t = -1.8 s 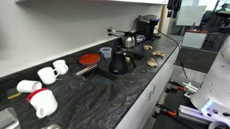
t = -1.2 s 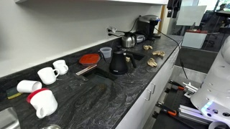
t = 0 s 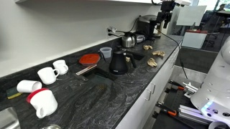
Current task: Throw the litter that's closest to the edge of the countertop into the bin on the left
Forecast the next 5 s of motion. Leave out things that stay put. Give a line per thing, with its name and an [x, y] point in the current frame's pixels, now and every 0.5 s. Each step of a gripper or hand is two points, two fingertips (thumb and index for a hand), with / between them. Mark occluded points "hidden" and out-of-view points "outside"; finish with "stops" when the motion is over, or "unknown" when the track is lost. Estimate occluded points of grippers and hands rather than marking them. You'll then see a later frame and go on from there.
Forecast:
crumpled brown paper: [152, 62] [152, 62] [152, 62] [152, 62] [152, 62] [152, 62] [152, 62] [152, 62] [153, 62] [150, 58] [144, 50]
hand on the right: outside outside outside outside outside outside [177, 29]/[176, 30] [180, 16]/[179, 18] outside outside [174, 8]/[173, 8]
gripper: [164, 28]/[158, 29] [163, 35]/[157, 36] [161, 49]/[156, 52] [161, 49]/[155, 52] [159, 55]/[153, 58] [156, 58]/[151, 62] [153, 59]/[148, 63] [151, 61]/[149, 63] [150, 61]/[150, 62] [149, 58]/[149, 58] [143, 49]/[143, 49]

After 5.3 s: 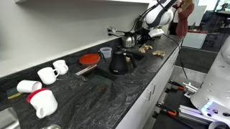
crumpled brown paper: [142, 49] [144, 45] [143, 39] [140, 43] [137, 48] [133, 51] [127, 53] [121, 55] [107, 65] [99, 72] [100, 75]
hand on the left: [175, 5]/[176, 3] outside outside outside outside outside outside outside outside [170, 21]/[168, 22] [169, 23]/[167, 24]
hand on the right: [178, 3]/[177, 2] [186, 2]/[185, 0] outside outside outside outside outside outside outside [189, 1]/[188, 0] outside
gripper: [141, 48]/[140, 48] [141, 44]/[141, 44] [138, 38]/[138, 38] [138, 37]/[138, 37] [130, 39]/[130, 39] [126, 56]/[126, 56] [126, 54]/[126, 54] [113, 52]/[113, 52] [95, 66]/[95, 66] [94, 71]/[94, 71] [95, 75]/[96, 76]

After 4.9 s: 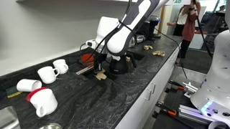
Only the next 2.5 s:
hand on the left: [169, 23]/[167, 24] [168, 24]/[166, 26] [167, 26]/[165, 27] [167, 28]/[166, 30] [168, 31]/[167, 33] outside
gripper: [95, 74]/[95, 75] [94, 75]/[95, 78] [94, 75]/[95, 78] [94, 73]/[95, 80] [103, 64]/[105, 73] [122, 60]/[122, 68]

